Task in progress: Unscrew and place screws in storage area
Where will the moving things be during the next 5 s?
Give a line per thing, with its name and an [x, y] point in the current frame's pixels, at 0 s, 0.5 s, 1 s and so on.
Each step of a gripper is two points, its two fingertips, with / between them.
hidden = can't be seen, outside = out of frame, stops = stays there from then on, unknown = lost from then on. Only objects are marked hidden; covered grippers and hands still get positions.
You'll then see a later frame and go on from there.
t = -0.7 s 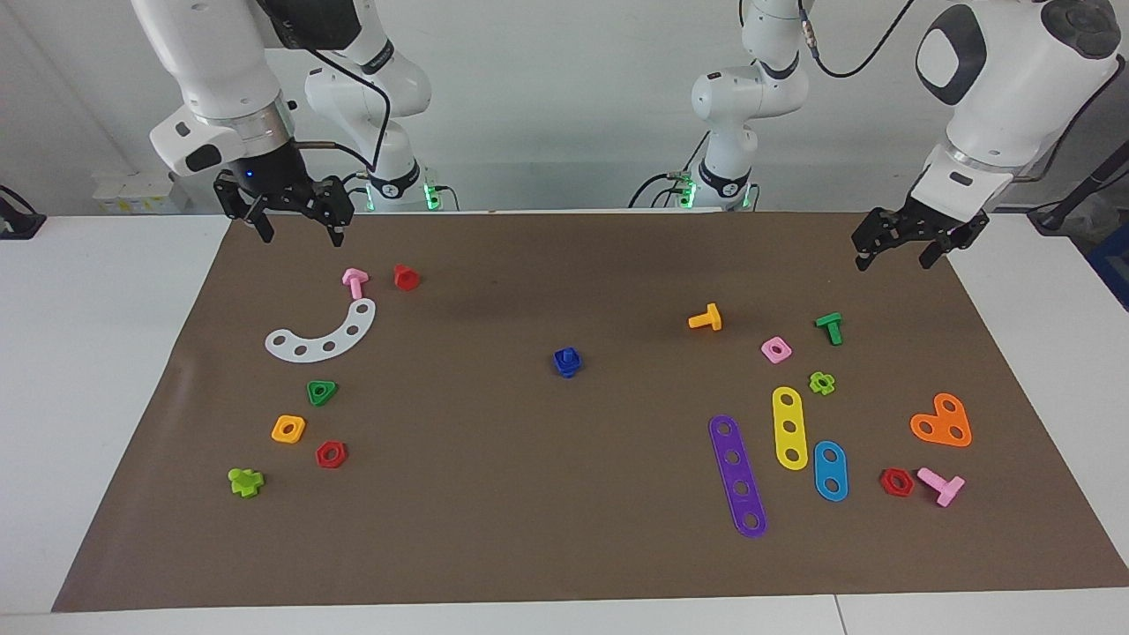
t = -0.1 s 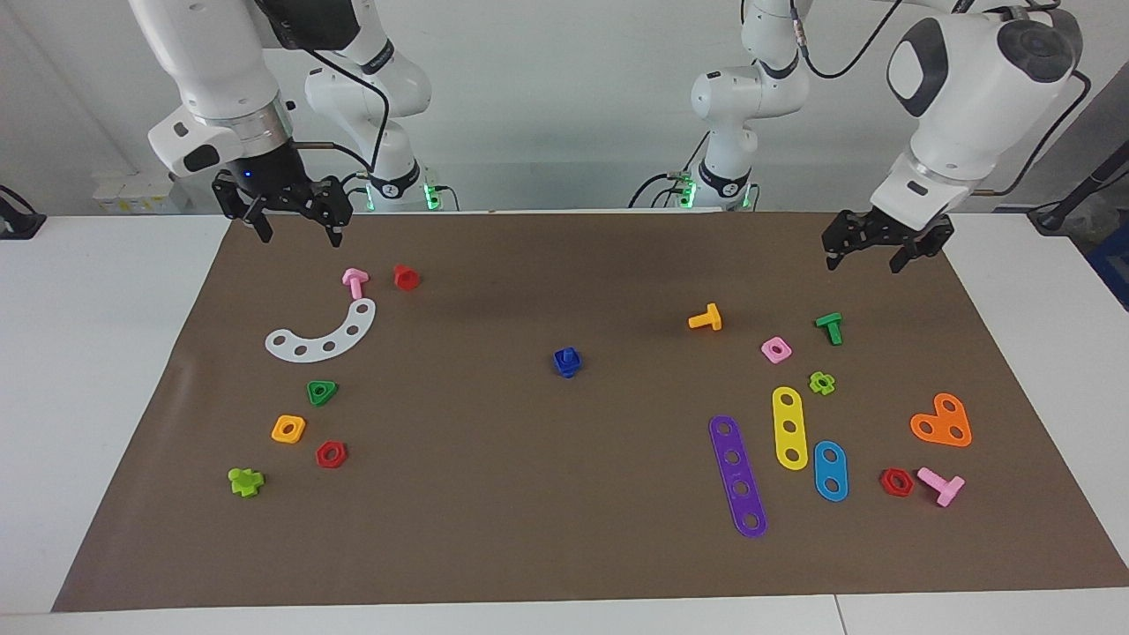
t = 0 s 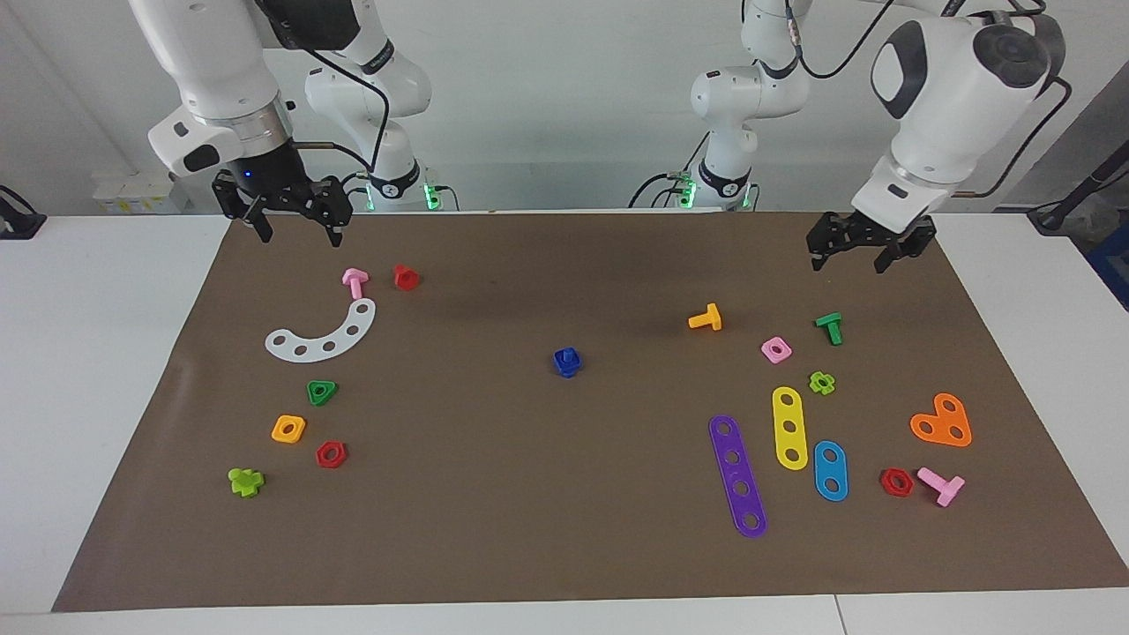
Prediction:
blue square nut: [566, 360] [566, 360] [566, 360] [566, 360] [566, 360] [566, 360] [566, 360] [570, 357] [574, 351] [608, 359] [683, 376]
robot's left gripper: [818, 266]/[876, 267] [665, 307]/[714, 299] [582, 346]/[624, 334] [552, 370]/[587, 359] [549, 364]/[579, 355] [550, 365]/[580, 356] [551, 366]/[584, 357] [556, 367]/[582, 360] [559, 364]/[581, 358] [578, 358]/[601, 350] [681, 381]/[706, 377]
robot's right gripper: [269, 237]/[334, 242] [269, 237]/[334, 242] [268, 237]/[333, 242] [268, 237]/[333, 242] [267, 237]/[331, 242] [266, 237]/[331, 242] [266, 237]/[331, 242] [266, 237]/[331, 242] [266, 237]/[331, 242] [265, 237]/[329, 243] [305, 263]/[367, 266]

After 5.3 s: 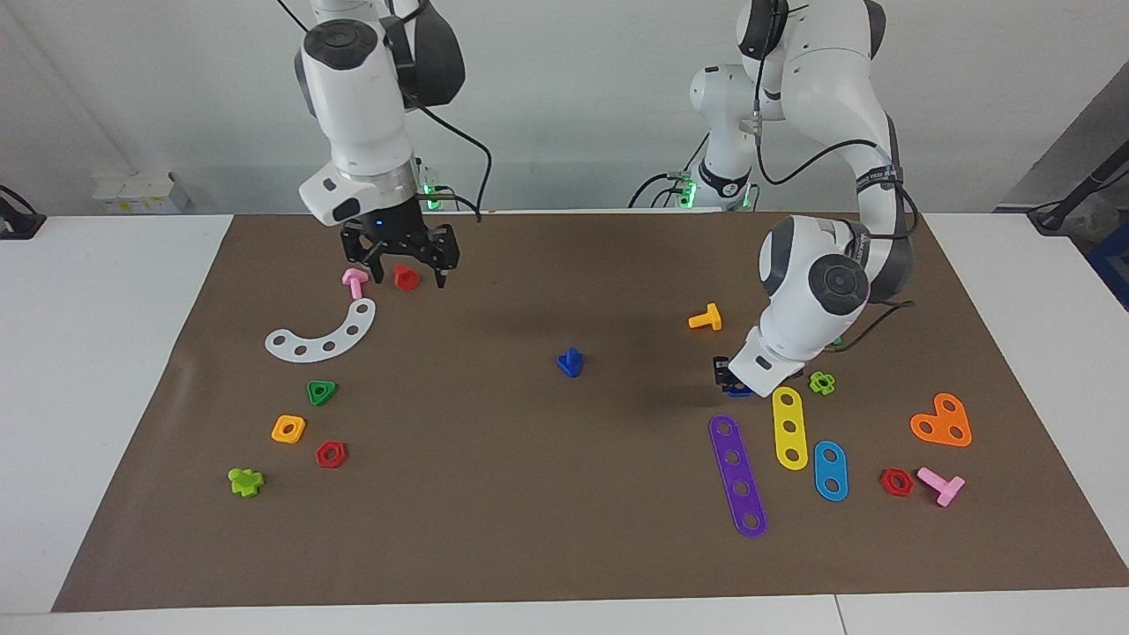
blue screw: [570, 363] [570, 363] [570, 363] [570, 363] [568, 362] [557, 364] [489, 376] [413, 386] [384, 390] stops
robot's left gripper: [726, 387]/[750, 387] [709, 379]/[748, 380] [793, 361]/[841, 365] [886, 314]/[942, 319] [898, 289]/[958, 293] [894, 263]/[958, 266] [890, 273]/[952, 276] [889, 276]/[952, 278] [888, 274]/[950, 276] [907, 258]/[972, 260] [906, 256]/[972, 258]
robot's right gripper: [381, 280]/[439, 284] [502, 329]/[552, 334] [535, 353]/[580, 355] [548, 360]/[582, 361] [560, 360]/[577, 360] [562, 361]/[572, 361] [477, 370]/[488, 371] [391, 382]/[402, 384] [375, 385]/[385, 386] [352, 380]/[392, 386] [313, 340]/[368, 349]

